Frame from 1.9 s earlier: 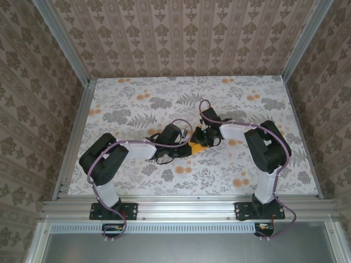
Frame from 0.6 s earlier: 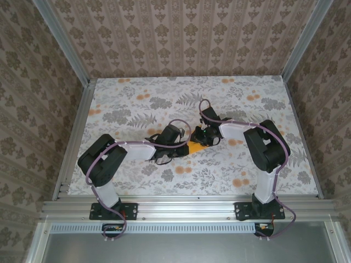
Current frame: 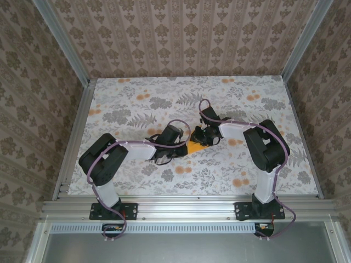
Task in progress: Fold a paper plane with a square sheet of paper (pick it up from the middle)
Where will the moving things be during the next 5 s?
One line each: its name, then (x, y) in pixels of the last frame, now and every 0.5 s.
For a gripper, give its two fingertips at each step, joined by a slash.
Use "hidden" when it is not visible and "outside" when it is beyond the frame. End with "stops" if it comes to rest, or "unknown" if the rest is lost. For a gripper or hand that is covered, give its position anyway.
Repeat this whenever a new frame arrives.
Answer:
robot's right gripper: (192, 141)/(195, 143) (192, 141)/(195, 142) (192, 141)/(195, 142) (192, 141)/(195, 142) (192, 141)/(195, 142) (192, 141)/(195, 142) (192, 141)/(195, 142) (192, 141)/(195, 142) (192, 141)/(195, 142) (200, 134)/(204, 136) (202, 131)/(209, 133)

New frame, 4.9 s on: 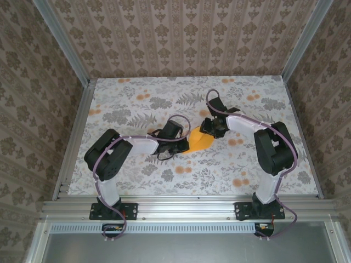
orange folded paper: (199, 140) (199, 140) (199, 141) (196, 141) stops
robot's left gripper: (187, 148)/(187, 148) (187, 148)/(187, 148) (187, 148)/(188, 148) (176, 139)/(177, 138) (181, 146)/(185, 145) (188, 146)/(190, 146) (189, 146)/(189, 146) (191, 146)/(194, 145) stops
robot's right gripper: (203, 131)/(210, 134) (202, 134)/(208, 136) (204, 135)/(209, 136) (196, 136)/(200, 136) (195, 137)/(199, 137) (193, 137)/(197, 137) (195, 133)/(202, 135) (200, 141)/(205, 142) (200, 140)/(204, 142) (198, 134)/(204, 136) (197, 140)/(202, 142)

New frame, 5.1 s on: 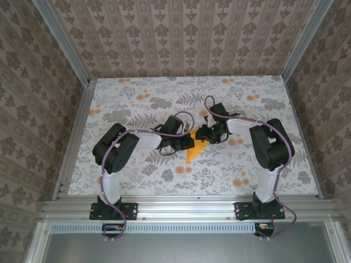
robot's left gripper: (193, 146)/(194, 146) (193, 146)/(195, 146) (190, 144)/(193, 143) (185, 144)/(188, 142) (190, 144)/(192, 143) (189, 148)/(191, 147) stops
robot's right gripper: (196, 139)/(201, 141) (196, 139)/(202, 141) (197, 139)/(203, 141) (197, 139)/(203, 141) (197, 139)/(204, 141) (197, 139)/(204, 141) (198, 139)/(204, 141) (197, 138)/(204, 140) (194, 131)/(198, 132) (192, 141)/(192, 141) (193, 142)/(193, 142)

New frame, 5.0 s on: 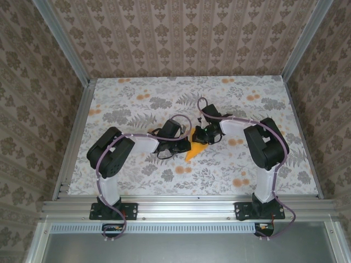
robot's left gripper: (190, 149)/(190, 149) (190, 149)/(190, 149) (189, 157)/(191, 157) (190, 163)/(190, 163) (187, 158)/(188, 158) (189, 156)/(189, 156) (188, 159)/(188, 159) (187, 161)/(187, 161) (183, 166)/(183, 166) (187, 150)/(187, 150) (192, 154)/(192, 154)

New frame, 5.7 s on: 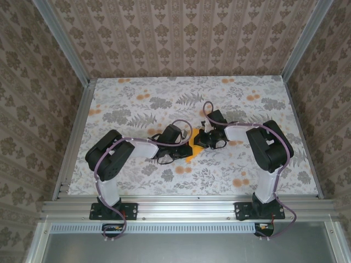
robot's left gripper: (191, 154)/(192, 154) (191, 154)/(192, 154) (191, 152)/(191, 152) (191, 154)/(191, 154) (190, 155)/(190, 155) (190, 155)/(190, 155) (190, 156)/(190, 156) (181, 148)/(188, 146) (169, 151)/(179, 149) (165, 153)/(175, 150) (149, 150)/(162, 144)
robot's right gripper: (193, 145)/(194, 145) (192, 147)/(192, 147) (193, 147)/(193, 147) (193, 146)/(193, 147) (195, 142)/(195, 142) (200, 133)/(200, 133) (210, 118)/(211, 119) (200, 132)/(207, 135) (194, 143)/(200, 146) (191, 141)/(194, 143) (198, 132)/(198, 132)

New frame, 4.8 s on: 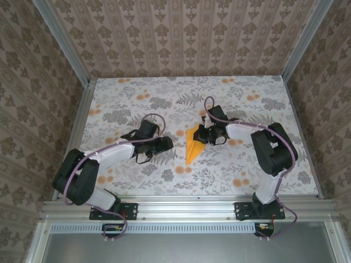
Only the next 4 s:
orange folded paper: (195, 142) (195, 142) (195, 142) (193, 143) (190, 144) (188, 144) (186, 143) (184, 142) (173, 131)
robot's left gripper: (158, 151)/(170, 146) (134, 145)/(146, 135) (125, 145)/(137, 133) (122, 145)/(135, 133) (127, 150)/(139, 138) (135, 152)/(148, 141) (136, 152)/(150, 142) (141, 154)/(154, 144) (160, 145)/(169, 138)
robot's right gripper: (193, 140)/(193, 140) (206, 126)/(206, 126) (194, 138)/(194, 137) (182, 144)/(188, 142) (180, 137)/(189, 135) (194, 146)/(203, 142) (196, 149)/(202, 147) (187, 149)/(188, 150) (175, 138)/(175, 138)

